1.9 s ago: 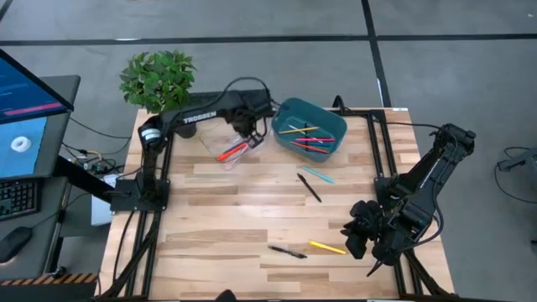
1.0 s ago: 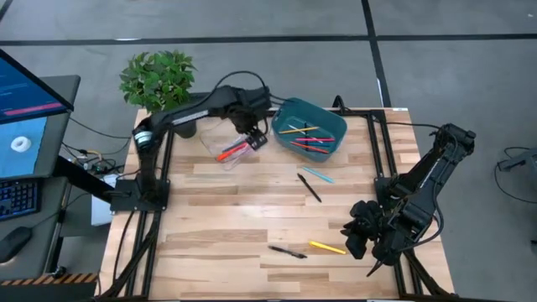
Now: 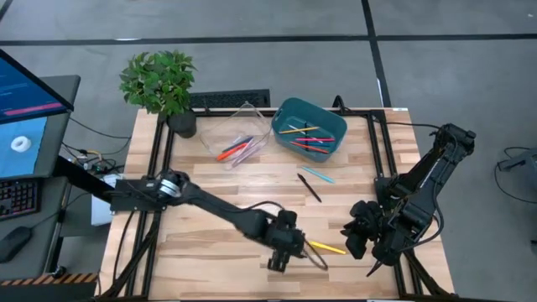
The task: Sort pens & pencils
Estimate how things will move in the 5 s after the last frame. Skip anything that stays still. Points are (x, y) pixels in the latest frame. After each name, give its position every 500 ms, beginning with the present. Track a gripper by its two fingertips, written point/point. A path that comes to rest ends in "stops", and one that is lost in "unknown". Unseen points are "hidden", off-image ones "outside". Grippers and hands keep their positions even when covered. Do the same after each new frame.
black retractable pen: (288, 252) hidden hidden hidden (235, 143) (236, 144) hidden (236, 144) (236, 144) hidden hidden
robot's left gripper: (295, 239)/(292, 255) (283, 238)/(280, 251) (280, 239)/(280, 240) (262, 184)/(263, 185) (231, 135)/(231, 136) (233, 141)/(239, 148) (276, 153)/(279, 165) (302, 178)/(300, 188) (315, 183)/(312, 192) (305, 195)/(304, 196) (284, 166)/(284, 167)

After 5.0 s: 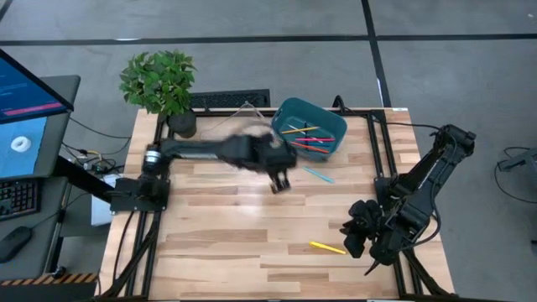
black pen: hidden (227, 132) (228, 143) hidden (228, 143) stops
yellow pen: (327, 247) (327, 247) (327, 247) (327, 247) (327, 247) (293, 212) (294, 195) (294, 193) (290, 182) hidden (247, 137)
robot's left gripper: (284, 166)/(284, 167) (235, 125)/(236, 126) (233, 131)/(241, 138) (250, 162)/(255, 173) (237, 210)/(243, 222) (233, 222)/(240, 234) (277, 199)/(282, 214) (302, 184)/(304, 197) (302, 180)/(302, 181) (255, 113)/(255, 114) (241, 126)/(245, 129)
robot's right gripper: (340, 230)/(344, 225) (334, 221)/(338, 216) (333, 224)/(337, 216) (331, 251)/(332, 240) (337, 248)/(337, 246) (301, 224)/(301, 223) (297, 206)/(297, 205) (296, 205)/(295, 203) (293, 196)/(293, 193) (301, 183)/(304, 171) (316, 182)/(322, 172)

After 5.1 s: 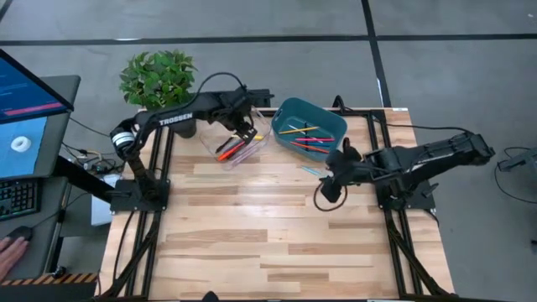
light blue pen: (318, 174) hidden hidden hidden (311, 195) (311, 195) hidden (285, 275) (281, 284) (276, 295) (277, 293)
robot's left gripper: (241, 126)/(247, 131) (255, 135)/(262, 144) (258, 165)/(263, 177) (256, 169)/(262, 180) (253, 176)/(258, 189) (255, 188)/(262, 201) (255, 192)/(261, 204) (256, 195)/(261, 209) (253, 203)/(257, 218) (251, 211)/(255, 226) (250, 212)/(254, 226)
robot's right gripper: (319, 180)/(326, 169) (324, 177)/(331, 166) (324, 186)/(329, 175) (328, 190)/(331, 183) (327, 198)/(327, 197) (321, 205)/(322, 200) (316, 201)/(317, 197) (309, 196)/(309, 196) (310, 228)/(310, 226) (300, 290)/(297, 279) (292, 300)/(289, 288)

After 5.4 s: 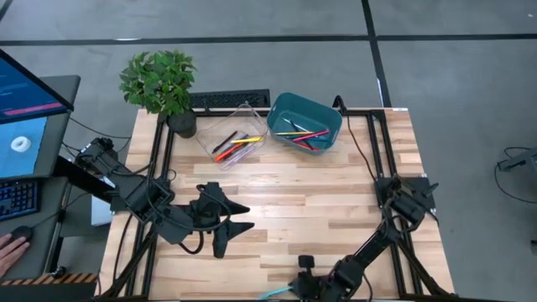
light blue pen: (278, 292) (265, 255) (253, 217) (251, 166) (270, 142) (271, 129) (263, 115) hidden (237, 150) stops
robot's left gripper: (250, 211)/(254, 225) (243, 216)/(248, 230) (236, 225)/(240, 239) (229, 205)/(234, 221) (269, 151)/(274, 169) (282, 127)/(284, 139) (282, 128)/(282, 128) (231, 102)/(232, 103) (235, 131)/(236, 132) (237, 128)/(246, 137) (216, 109)/(221, 128)
robot's right gripper: (289, 283)/(288, 277) (275, 243)/(275, 240) (267, 223)/(267, 222) (263, 177)/(263, 176) (284, 153)/(284, 152) (287, 146)/(287, 144) (287, 142)/(287, 138) (315, 130)/(319, 116) (315, 137)/(318, 125) (326, 133)/(330, 117) (396, 116)/(398, 99)

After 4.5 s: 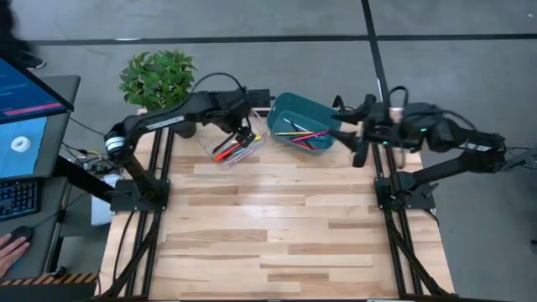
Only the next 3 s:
robot's left gripper: (237, 128)/(246, 137) (216, 109)/(221, 128) (204, 158)/(205, 173) (202, 179)/(198, 192) (204, 182)/(202, 196) stops
robot's right gripper: (326, 133)/(330, 117) (396, 116)/(398, 99) (364, 150)/(364, 139) (340, 165)/(341, 154) stops

